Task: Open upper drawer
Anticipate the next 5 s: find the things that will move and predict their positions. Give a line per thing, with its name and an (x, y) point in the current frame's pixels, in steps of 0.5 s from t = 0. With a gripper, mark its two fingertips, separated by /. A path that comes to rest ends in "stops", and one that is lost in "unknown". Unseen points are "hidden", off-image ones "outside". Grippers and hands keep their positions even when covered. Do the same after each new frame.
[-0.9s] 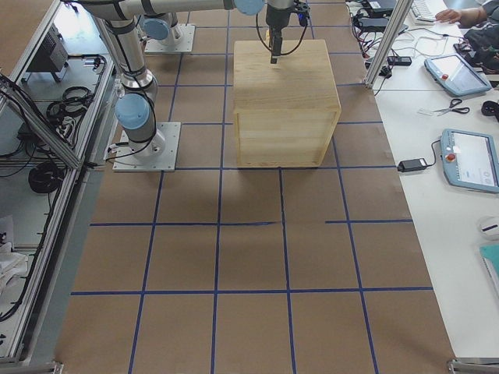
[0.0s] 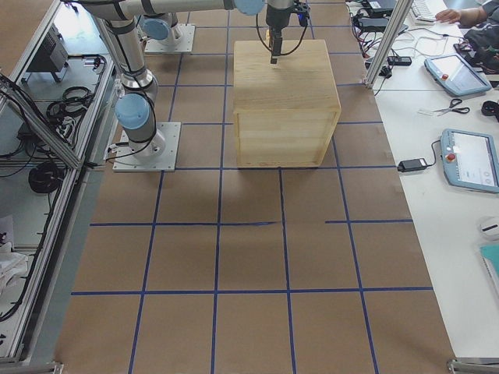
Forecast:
right gripper: (275, 34)/(278, 34) (275, 34)/(278, 34) (275, 38)/(279, 38) (276, 43)/(279, 43) (276, 47)/(279, 47) (277, 50)/(280, 50) (277, 53)/(280, 53) (277, 51)/(280, 51) (277, 48)/(280, 48) (276, 41)/(279, 41) (276, 36)/(279, 36)

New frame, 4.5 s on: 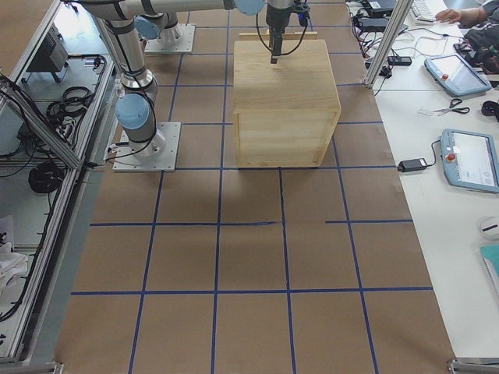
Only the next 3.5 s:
wooden upper drawer: (279, 55) (279, 51) (279, 47) (278, 43) (278, 40) stops
right gripper: (276, 41)/(279, 41) (276, 37)/(279, 37) (275, 32)/(279, 32) (275, 28)/(278, 28) (275, 24)/(278, 24) (275, 22)/(278, 22) stops

